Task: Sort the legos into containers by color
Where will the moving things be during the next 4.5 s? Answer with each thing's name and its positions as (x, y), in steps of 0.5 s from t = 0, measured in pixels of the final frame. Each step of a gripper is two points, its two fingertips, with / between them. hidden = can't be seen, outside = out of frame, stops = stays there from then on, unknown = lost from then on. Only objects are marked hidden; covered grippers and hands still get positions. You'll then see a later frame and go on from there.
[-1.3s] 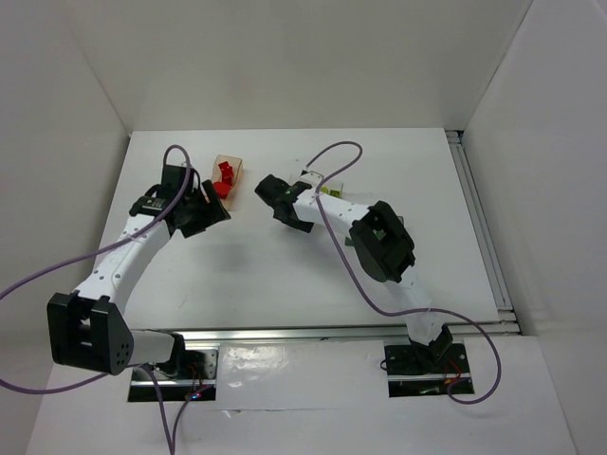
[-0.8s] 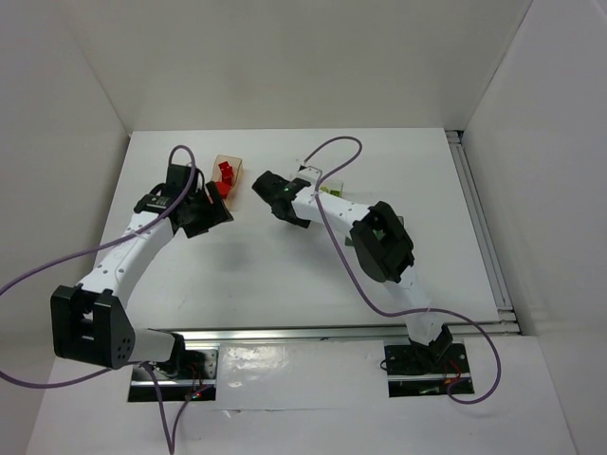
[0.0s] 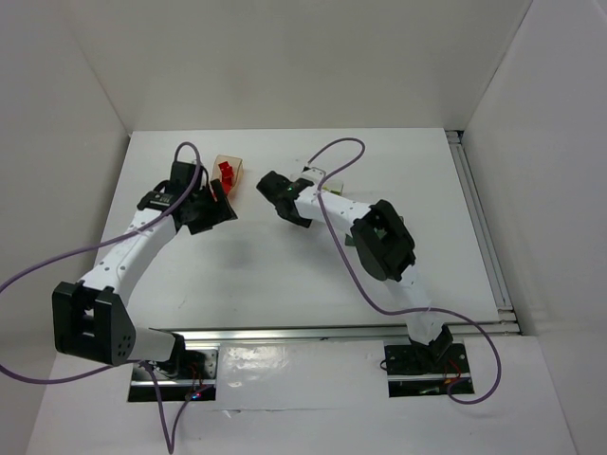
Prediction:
red lego brick: hidden (297, 217) (291, 225) (288, 229) (285, 222) (241, 202) (226, 199) (213, 196) stops
lime green lego brick: hidden hidden (296, 224) (296, 223) (300, 219) (311, 210) hidden hidden (311, 200) (311, 200)
robot's left gripper: (212, 226)/(234, 217) (219, 227)/(243, 218) (265, 231)/(286, 228) (278, 229)/(292, 228) (289, 228)/(289, 228) (232, 206)/(232, 206) (205, 199)/(222, 190) (196, 184)/(222, 171) (183, 180)/(211, 165) (187, 184)/(215, 170)
robot's right gripper: (295, 213)/(309, 219) (304, 223)/(315, 225) (298, 227)/(309, 226) (295, 231)/(306, 229) (298, 230)/(309, 228) (310, 221)/(322, 219) (311, 224)/(323, 223) (308, 210)/(320, 210) (311, 184)/(323, 185) (323, 172)/(353, 177)

